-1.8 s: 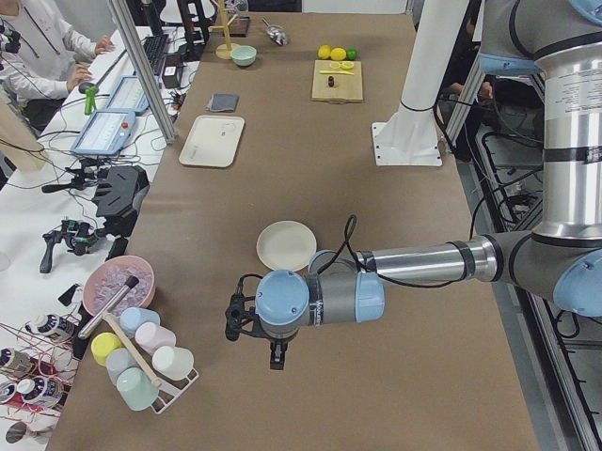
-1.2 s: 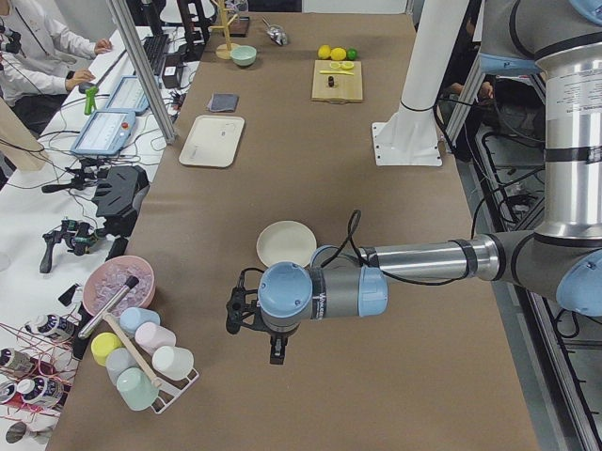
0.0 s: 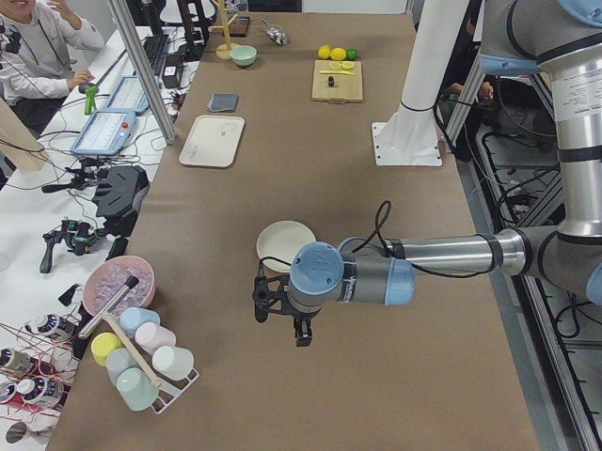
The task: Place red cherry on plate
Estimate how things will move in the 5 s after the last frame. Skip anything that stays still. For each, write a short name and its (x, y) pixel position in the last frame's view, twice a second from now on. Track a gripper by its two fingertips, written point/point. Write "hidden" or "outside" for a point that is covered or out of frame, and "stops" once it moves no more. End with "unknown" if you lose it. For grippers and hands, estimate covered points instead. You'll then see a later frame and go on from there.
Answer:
round cream plate: (286, 246) (286, 246) (286, 246) (286, 246) (286, 246) (286, 246) (287, 246) (289, 246) (291, 245) (294, 242) (296, 237)
robot's left gripper: (299, 336)/(297, 299) (306, 324)/(301, 288) (308, 326)/(304, 290) (305, 328)/(303, 297) (293, 299)/(293, 270) (287, 280)/(288, 254) (294, 284)/(295, 260) (295, 296)/(297, 273) (294, 284)/(294, 271) (297, 270)/(297, 268) (298, 265)/(298, 263)

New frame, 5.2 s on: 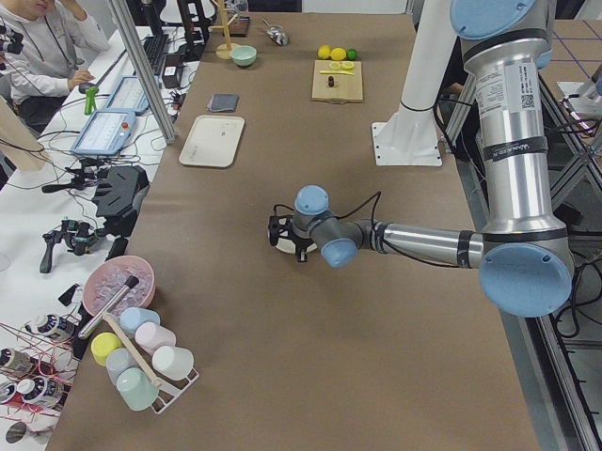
round cream plate: (297, 235) (294, 201) (295, 173) (299, 150) (313, 140) (326, 131) (328, 135) (330, 139) stops
robot's left gripper: (298, 254)/(298, 253) (298, 223)/(298, 221) (295, 189)/(294, 188) (308, 158)/(308, 157) (324, 145)/(324, 144) (330, 144)/(329, 143) (333, 150)/(333, 149) (334, 152)/(333, 151) (334, 157)/(332, 146) (330, 155)/(327, 140) (316, 168)/(315, 150)

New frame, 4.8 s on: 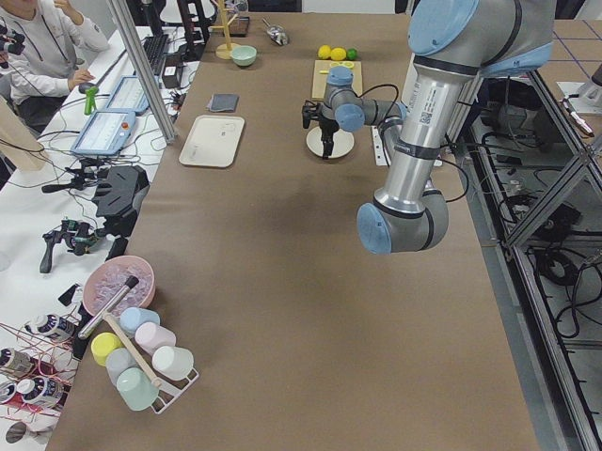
robot's left gripper: (324, 160)/(323, 143) (301, 187)/(302, 167) (288, 227)/(292, 201) (286, 243)/(289, 216) (284, 246)/(287, 218) (283, 248)/(286, 220) (282, 253)/(284, 225) stops
robot's right gripper: outside outside outside outside outside (315, 25)/(312, 15) (324, 50)/(319, 39) (332, 65)/(327, 54) (327, 79)/(323, 68) (327, 85)/(325, 74) (332, 87)/(329, 76)

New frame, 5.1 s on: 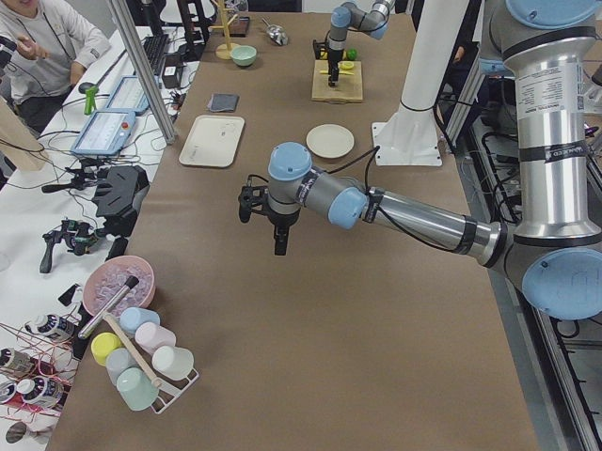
dark red cherry: (331, 82) (331, 81) (331, 80) (330, 68) (329, 56) (322, 40) (318, 43) (317, 62) (321, 84) (327, 107) (333, 131)
robot's left gripper: (278, 253)/(280, 224) (279, 253)/(281, 224) (279, 253)/(281, 225) (279, 254)/(281, 225) (279, 254)/(281, 225) (279, 254)/(281, 225) (279, 255)/(281, 226) (279, 256)/(280, 227) (279, 259)/(280, 230) (279, 260)/(279, 231) (282, 265)/(281, 235)
robot's right gripper: (332, 87)/(330, 76) (333, 86)/(330, 76) (332, 85)/(331, 80) (333, 80)/(332, 76) (329, 57)/(328, 54) (320, 39)/(320, 36) (316, 47)/(316, 42) (317, 66)/(316, 60) (321, 92)/(320, 85) (331, 115)/(330, 108) (335, 136)/(334, 129)

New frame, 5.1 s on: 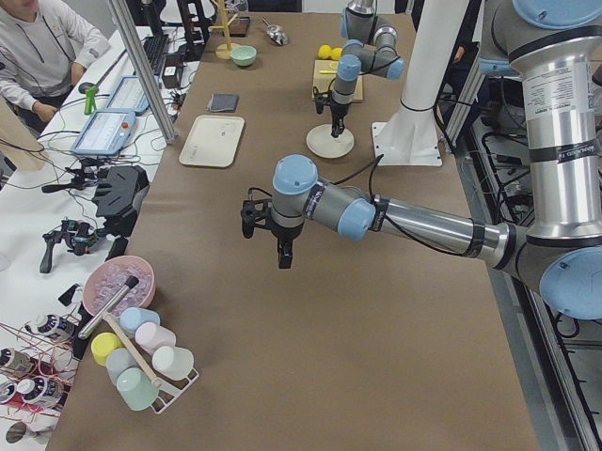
robot's left gripper: (282, 265)/(281, 235) (284, 269)/(282, 239) (285, 271)/(283, 241) (285, 272)/(284, 242) (286, 272)/(284, 241) (287, 279)/(286, 248) (294, 317)/(297, 285) (297, 343)/(302, 308) (295, 344)/(302, 308) (296, 339)/(303, 304) (297, 338)/(304, 302)
robot's right gripper: (335, 138)/(334, 131) (334, 145)/(332, 137) (334, 146)/(331, 132) (333, 132)/(330, 117) (324, 99)/(320, 85) (304, 69)/(300, 56) (294, 39)/(290, 27) (293, 14)/(288, 4) outside outside outside

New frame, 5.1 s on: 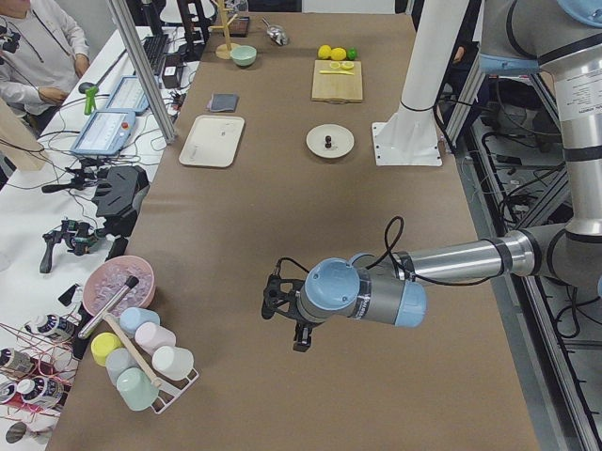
robot's left gripper: (298, 337)/(304, 301) (299, 324)/(301, 287) (275, 349)/(274, 307) (249, 362)/(250, 319) (240, 353)/(244, 310) (238, 348)/(244, 305) (247, 366)/(251, 323) (251, 371)/(255, 330) (260, 390)/(264, 348) stops
robot's right gripper: outside outside outside outside outside outside outside outside (304, 3)/outside stops

